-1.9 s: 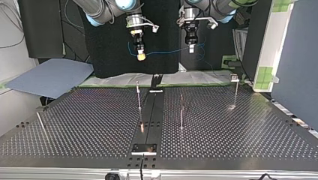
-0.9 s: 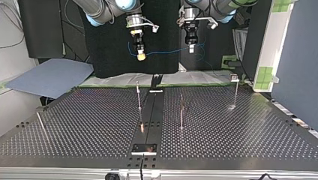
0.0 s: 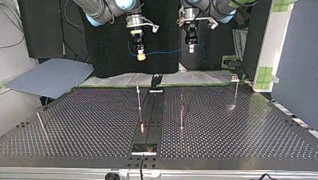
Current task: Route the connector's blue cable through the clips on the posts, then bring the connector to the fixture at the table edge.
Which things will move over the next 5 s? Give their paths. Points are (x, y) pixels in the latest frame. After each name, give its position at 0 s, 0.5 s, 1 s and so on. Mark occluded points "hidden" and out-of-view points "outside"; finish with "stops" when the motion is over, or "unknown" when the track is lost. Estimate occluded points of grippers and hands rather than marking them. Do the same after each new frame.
blue cable with connector: (175, 51) (175, 51) (175, 51) (175, 50) (175, 50) (175, 47) (175, 49) (172, 57) (170, 65) (171, 72) (171, 79)
robot's left gripper: (192, 52) (191, 52) (191, 52) (191, 52) (191, 52) (186, 50) (187, 52) (187, 63) (189, 76) (193, 80) (195, 85)
robot's right gripper: (142, 57) (142, 57) (142, 57) (142, 55) (142, 53) (147, 48) (145, 48) (140, 54) (133, 63) (137, 73) (137, 80)

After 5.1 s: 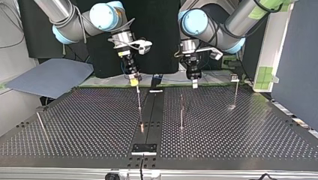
blue cable with connector: (171, 81) (170, 86) (170, 90) (170, 92) (170, 92) (170, 92) (170, 93) (169, 94) (169, 96) (169, 99) (169, 101)
robot's left gripper: (195, 87) (197, 95) (203, 100) (200, 105) (202, 105) (202, 102) (203, 105) (202, 106) (200, 112) (202, 117) (204, 123)
robot's right gripper: (136, 81) (130, 85) (127, 87) (124, 89) (126, 89) (127, 88) (126, 90) (123, 91) (119, 93) (116, 97) (118, 103)

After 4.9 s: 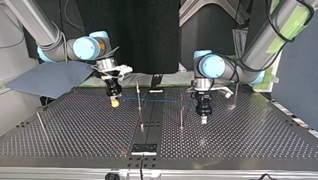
robot's left gripper: (204, 123) (201, 122) (202, 123) (201, 124) (201, 124) (202, 124) (204, 123) (204, 118) (205, 112) (203, 100) (197, 96)
robot's right gripper: (118, 102) (119, 108) (116, 112) (119, 113) (119, 115) (118, 115) (118, 115) (119, 114) (120, 113) stops

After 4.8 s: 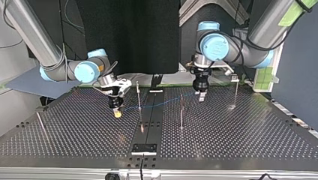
robot's left gripper: (200, 97) (193, 95) (191, 91) (191, 92) (188, 92) (182, 89) (167, 92) (156, 90) (163, 95) (163, 102) (166, 101)

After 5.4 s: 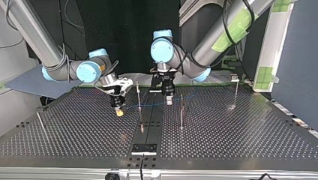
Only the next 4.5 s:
blue cable with connector: (168, 102) (168, 103) (168, 103) (168, 105) (168, 105) (168, 103) (167, 102) (167, 99) (167, 96) (167, 93)
robot's left gripper: (169, 101) (166, 107) (169, 109) (168, 111) (167, 111) (166, 110) (164, 109) (165, 104) (165, 101) (166, 98)
robot's right gripper: (122, 111) (123, 110) (123, 110) (124, 109) (124, 109) (124, 109) (124, 109) (123, 103) (123, 99) (121, 95)

